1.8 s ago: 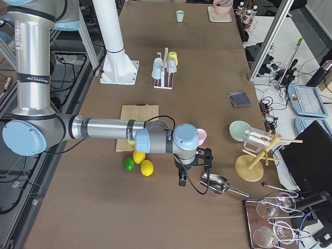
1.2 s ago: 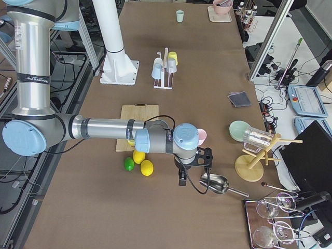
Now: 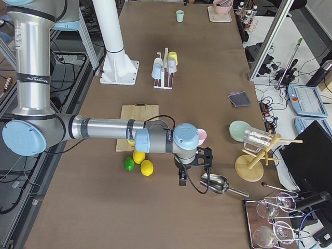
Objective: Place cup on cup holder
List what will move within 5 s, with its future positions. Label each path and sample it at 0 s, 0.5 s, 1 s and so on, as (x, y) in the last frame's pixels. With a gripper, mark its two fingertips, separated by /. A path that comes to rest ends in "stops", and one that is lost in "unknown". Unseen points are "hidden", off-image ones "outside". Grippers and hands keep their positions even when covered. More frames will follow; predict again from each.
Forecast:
robot's left gripper: (188, 2)/(185, 8) (191, 5)/(186, 12) (191, 8)/(184, 14) (191, 11)/(182, 15) (190, 13)/(181, 16) (187, 17)/(178, 18) (184, 20)/(176, 20) (182, 19)/(174, 19) stops
robot's right gripper: (184, 162)/(183, 181) (184, 162)/(183, 181) (184, 161)/(183, 180) (184, 159)/(184, 177) (185, 138)/(189, 154) (192, 121)/(199, 133) (192, 118)/(202, 127) (195, 117)/(207, 125) (200, 114)/(213, 121) (194, 116)/(208, 121) (194, 122)/(209, 127)

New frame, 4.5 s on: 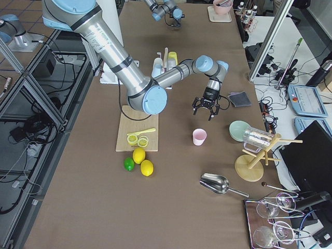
pink cup: (199, 137) (199, 137) (199, 137) (199, 137) (199, 137) (199, 137) (199, 137) (200, 136) (202, 133) (203, 128) (204, 120)
robot's left gripper: (181, 19)/(173, 19) (181, 18)/(172, 18) (180, 17)/(172, 17) (179, 17)/(171, 16) (179, 15)/(173, 16) (184, 14)/(178, 15) (193, 13)/(187, 14) (197, 10)/(190, 13) (197, 11)/(192, 16) (197, 16)/(191, 21) (197, 19)/(190, 22)
robot's right gripper: (194, 116)/(208, 121) (194, 122)/(209, 127) (192, 125)/(206, 131) (192, 128)/(205, 132) (191, 130)/(205, 134) (191, 133)/(205, 137) (191, 135)/(205, 139) (192, 136)/(205, 140) (194, 136)/(205, 139) (197, 129)/(208, 132) (199, 118)/(210, 121)

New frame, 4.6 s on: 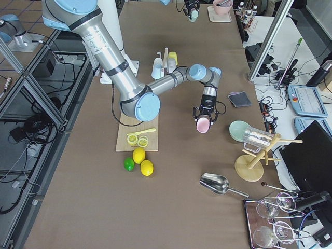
pink cup: (203, 125) (205, 118) (207, 111) (207, 96) (207, 78) (203, 65) (194, 60) (185, 58) (179, 59) (175, 61) (172, 62)
mint green cup: (193, 16) (188, 16) (182, 16) (175, 25) (167, 36) (161, 44) (158, 49) (158, 50) (159, 55) stops
robot's left gripper: (197, 17)/(191, 21) (196, 18)/(189, 21) (187, 16)/(179, 19) (176, 23)/(168, 24) (169, 37)/(160, 37) (165, 47)/(157, 48) (163, 51)/(154, 51) (163, 52)/(154, 53) (165, 52)/(153, 52) (167, 49)/(155, 50) (177, 41)/(166, 44)
robot's right gripper: (197, 126)/(208, 128) (200, 118)/(210, 121) (202, 111)/(211, 115) (206, 93)/(216, 97) (205, 77)/(215, 80) (196, 66)/(206, 68) (188, 61)/(197, 64) (179, 60)/(188, 62) (173, 60)/(182, 63) (168, 61)/(177, 63) (167, 62)/(176, 65)

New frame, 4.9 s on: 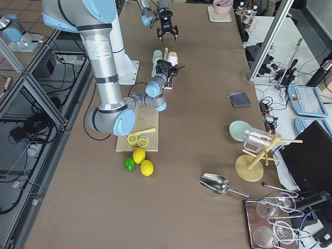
pink cup: (172, 62) hidden hidden hidden hidden hidden (171, 72) stops
robot's left gripper: (175, 43)/(163, 45) (187, 37)/(177, 40) (192, 25)/(185, 31) (190, 16)/(185, 22) (186, 9)/(184, 14) (183, 0)/(183, 5) outside/(182, 0) stops
robot's right gripper: (167, 62)/(176, 65) (168, 63)/(176, 66) (168, 63)/(177, 66) (168, 64)/(180, 67) (173, 68)/(185, 71) (175, 87)/(189, 92) (185, 109)/(196, 120) (199, 133)/(204, 149) (194, 162)/(195, 181) (187, 176)/(186, 196) (185, 178)/(182, 198)

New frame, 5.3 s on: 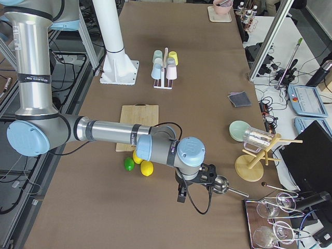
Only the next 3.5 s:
robot's right gripper: (184, 176)/(181, 197) (181, 176)/(178, 196) (180, 176)/(176, 195) stops

